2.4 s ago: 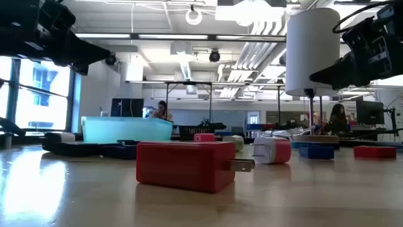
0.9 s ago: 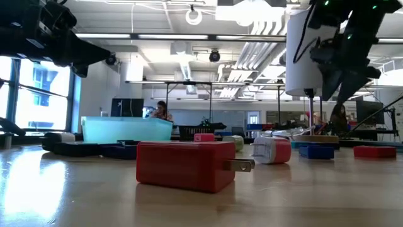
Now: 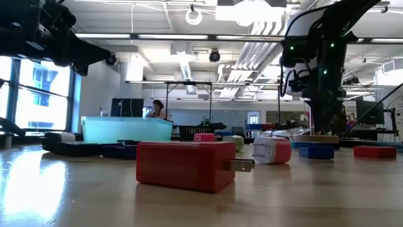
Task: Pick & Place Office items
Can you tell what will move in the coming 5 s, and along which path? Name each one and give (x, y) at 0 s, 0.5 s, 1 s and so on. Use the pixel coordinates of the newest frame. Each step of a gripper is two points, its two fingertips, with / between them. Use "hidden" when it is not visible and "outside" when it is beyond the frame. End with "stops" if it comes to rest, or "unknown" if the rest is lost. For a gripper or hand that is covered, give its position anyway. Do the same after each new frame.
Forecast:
dark navy rectangular charger: (324, 146) (324, 146) (324, 146) (326, 147) (328, 147) (329, 147) (329, 147) (330, 147) (319, 135) (306, 121) (282, 99)
robot's left gripper: (111, 56)/(111, 56) (111, 56)/(111, 56) (111, 56)/(111, 56) (111, 56)/(111, 56) (111, 56)/(111, 56) (111, 56)/(111, 56) (111, 57)/(111, 57) (110, 58)/(110, 58) (110, 58)/(110, 58) (109, 46)/(109, 46) (112, 44)/(100, 32)
robot's right gripper: (318, 131)/(325, 128) (322, 144)/(324, 136) (323, 146)/(323, 142) (325, 145)/(325, 145) (327, 143)/(322, 142) (328, 145)/(321, 141) (335, 157)/(326, 154) (336, 156)/(331, 153) (330, 133)/(327, 130) (302, 121)/(298, 118) (296, 119)/(293, 117)

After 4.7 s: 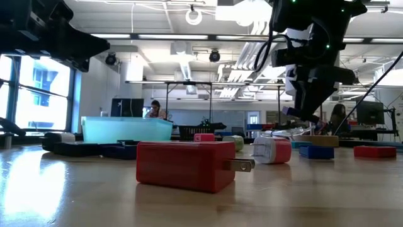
dark navy rectangular charger: (300, 115) (270, 88) (240, 62) (225, 50) (222, 49) (221, 50) (221, 52) (222, 55) (224, 58) (227, 62) (228, 64)
robot's left gripper: (110, 47)/(108, 45) (115, 30)/(100, 15) (151, 29)/(139, 23) (183, 39)/(174, 34) (186, 28)/(175, 28) (206, 5)/(188, 6) (225, 38)/(207, 46) (227, 44)/(210, 47) (235, 53)/(217, 64) (238, 47)/(227, 58) (234, 51)/(231, 55)
robot's right gripper: (302, 121)/(298, 118) (284, 115)/(281, 114) (233, 70)/(229, 74) (222, 42)/(217, 50) (219, 49)/(212, 60) (219, 45)/(212, 57) (218, 48)/(212, 60) (220, 54)/(214, 65) (220, 53)/(215, 65) (226, 58)/(220, 70) (229, 57)/(223, 71)

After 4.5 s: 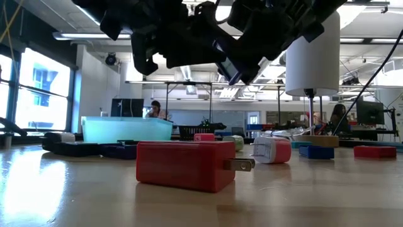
robot's left gripper: (238, 47)/(227, 58) (234, 51)/(231, 55) (232, 55)/(230, 58) (204, 48)/(202, 48) (151, 11)/(148, 9) outside outside outside outside outside outside
robot's right gripper: (226, 58)/(220, 70) (229, 57)/(223, 71) (221, 48)/(214, 72) (233, 68)/(224, 88) (227, 74)/(231, 85) (206, 10)/(202, 38) outside outside outside outside outside

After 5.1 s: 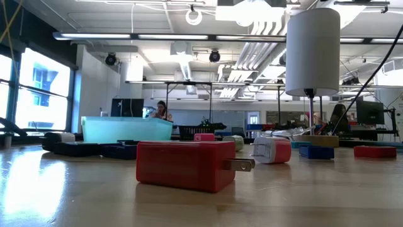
dark navy rectangular charger: hidden hidden hidden (198, 43) (198, 75) (194, 98) (195, 105) (196, 112) (197, 117) hidden hidden
robot's left gripper: outside outside outside outside (150, 32)/(144, 17) (145, 59)/(136, 46) (143, 54)/(132, 40) stops
robot's right gripper: outside outside outside (199, 41)/(201, 42) (194, 81)/(196, 82) (192, 96)/(194, 97) (197, 113)/(199, 113) (199, 117)/(201, 118) (195, 121)/(197, 121) (194, 121)/(198, 122) (186, 105)/(193, 107)

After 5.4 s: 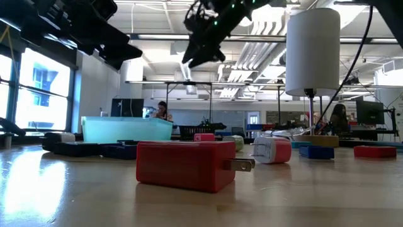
robot's right gripper: (182, 64)/(188, 68) (210, 68)/(213, 68) (261, 43)/(263, 42) (291, 33)/(294, 32) (292, 60)/(295, 59) (286, 54)/(289, 53) (274, 51)/(280, 51) (268, 55)/(275, 58) (270, 54)/(278, 51) (285, 71)/(284, 69) (279, 71)/(270, 74)

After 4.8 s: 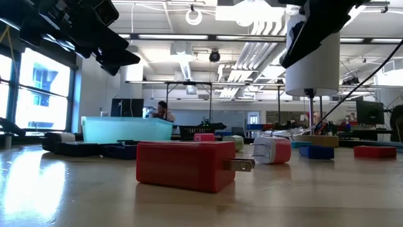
green and white plug adapter: (233, 143) (233, 143) (233, 143) (232, 143) (231, 143) (231, 143) (215, 132) (198, 120) (175, 93) (168, 83) (167, 83)
robot's left gripper: (139, 59)/(128, 45) (139, 59)/(128, 45) (140, 53)/(126, 40) (141, 55)/(129, 42) (141, 55)/(129, 43) (141, 55)/(129, 42) (142, 56)/(131, 44) (146, 66)/(133, 63) (162, 67)/(147, 80) (164, 64)/(151, 79) (165, 65)/(153, 79)
robot's right gripper: (289, 60)/(283, 69) (250, 93)/(241, 89) (237, 99)/(230, 98) (236, 140)/(225, 130) (237, 153)/(225, 142) (235, 153)/(231, 149) (224, 147)/(224, 144) (201, 131)/(202, 128) (168, 92)/(169, 95) (167, 87)/(168, 93) (166, 86)/(167, 92)

